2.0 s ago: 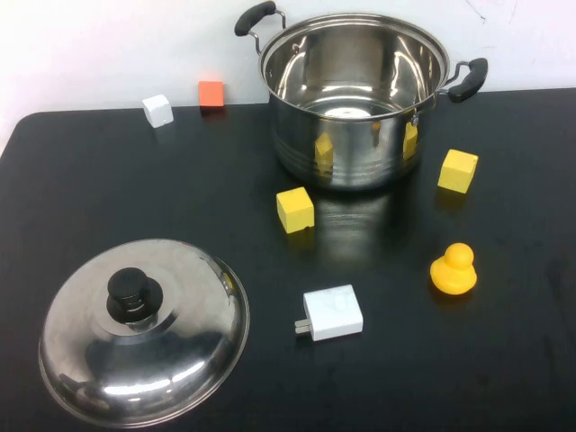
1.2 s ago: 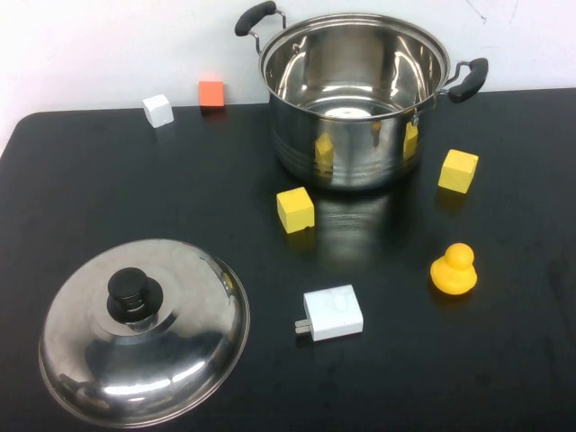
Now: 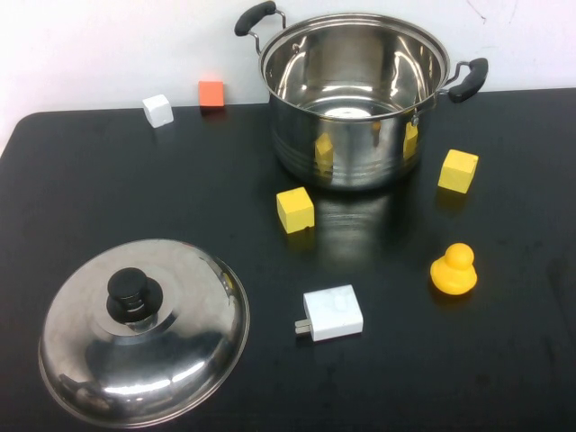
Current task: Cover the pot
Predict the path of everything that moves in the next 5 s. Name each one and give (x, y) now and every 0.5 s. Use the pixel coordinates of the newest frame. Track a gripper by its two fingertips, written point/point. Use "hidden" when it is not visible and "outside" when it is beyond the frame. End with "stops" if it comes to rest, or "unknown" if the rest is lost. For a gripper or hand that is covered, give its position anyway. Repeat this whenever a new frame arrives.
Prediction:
steel lid with black knob: (144, 331) (144, 331) (144, 331) (144, 331) (144, 331) (144, 331) (142, 330) (184, 263) (255, 152) (326, 41) (337, 45)
robot's left gripper: outside outside outside outside (8, 229)/(63, 231) (85, 234)/(137, 247) (102, 256)/(144, 270) (118, 262)/(146, 271) (139, 13)/(169, 17) outside outside

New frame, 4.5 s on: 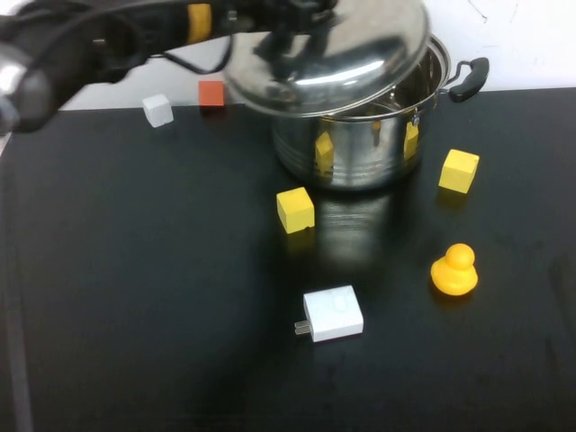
steel lid with black knob: (326, 41) (337, 45) (348, 48) (354, 48) (342, 36) (341, 39) (337, 42) (327, 39) (316, 36) (318, 43) (318, 42)
steel pot with black handles: (353, 99) (351, 98) (349, 98) (346, 97) (339, 96) (337, 95) (333, 95) (328, 95) (322, 95) stops
robot's left gripper: outside outside outside/(369, 1) outside/(362, 1) outside outside outside/(356, 0) (327, 1)/(350, 8) outside outside outside/(338, 1)

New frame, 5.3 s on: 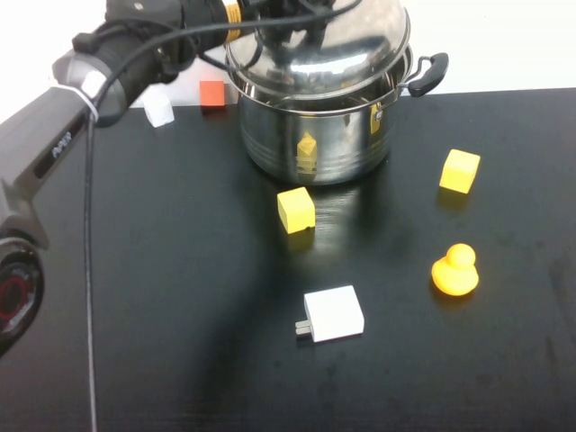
steel lid with black knob: (317, 31) (323, 24) (281, 2) (347, 18) (331, 47) (322, 56) (317, 52) (315, 43) (322, 50) (328, 54) (328, 54)

